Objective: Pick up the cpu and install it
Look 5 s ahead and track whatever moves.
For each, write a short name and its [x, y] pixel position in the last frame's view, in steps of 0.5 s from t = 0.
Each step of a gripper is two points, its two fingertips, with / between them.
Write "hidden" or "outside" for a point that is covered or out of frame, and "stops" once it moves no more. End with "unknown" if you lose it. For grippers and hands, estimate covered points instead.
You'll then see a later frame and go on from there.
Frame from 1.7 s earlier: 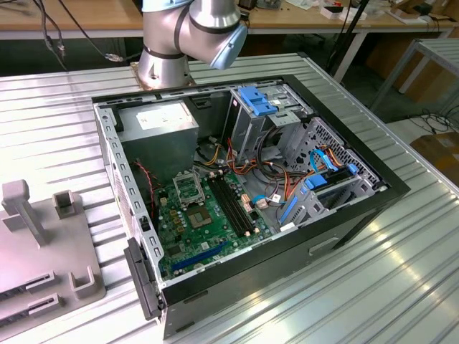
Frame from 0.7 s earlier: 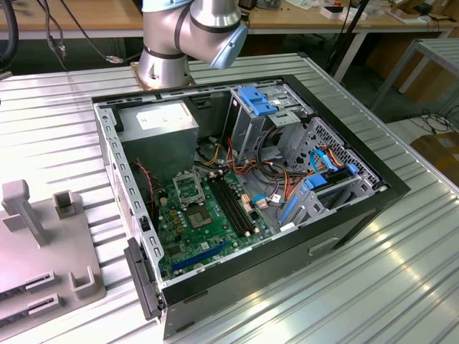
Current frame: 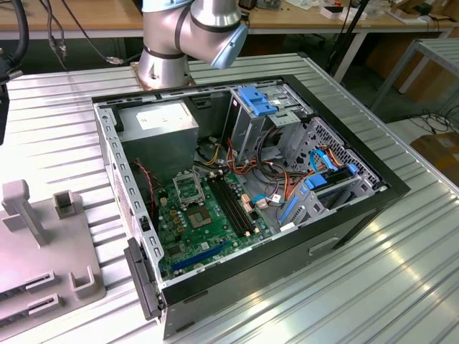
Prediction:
square silver CPU chip: hidden hidden hidden hidden hidden hidden hidden hidden [13, 166] [19, 165] [27, 163]
gripper: outside outside outside outside [3, 169]/outside [8, 168]/outside [13, 167]/outside [21, 165]/outside [31, 163]/outside [38, 162]/outside [46, 160]/[6, 169]

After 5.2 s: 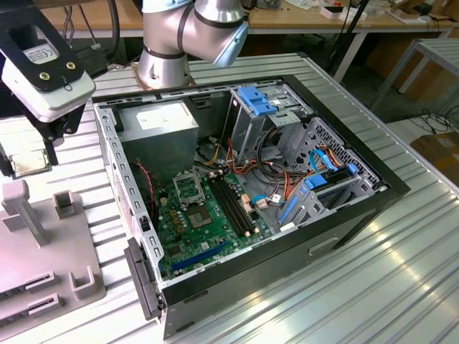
square silver CPU chip: [30, 163] [40, 161] [50, 159] [65, 156] [82, 153] [98, 150] [112, 147] [120, 145] [130, 143] [140, 141] [151, 139]
gripper: [50, 160]/[10, 168] [58, 158]/[20, 166] [67, 156]/[29, 164] [81, 154]/[45, 161] [112, 148]/[78, 154] [118, 146]/[86, 153] [126, 145]/[94, 151] [134, 143]/[103, 150] [143, 141]/[114, 148] [153, 140]/[124, 145] [163, 138]/[135, 143]

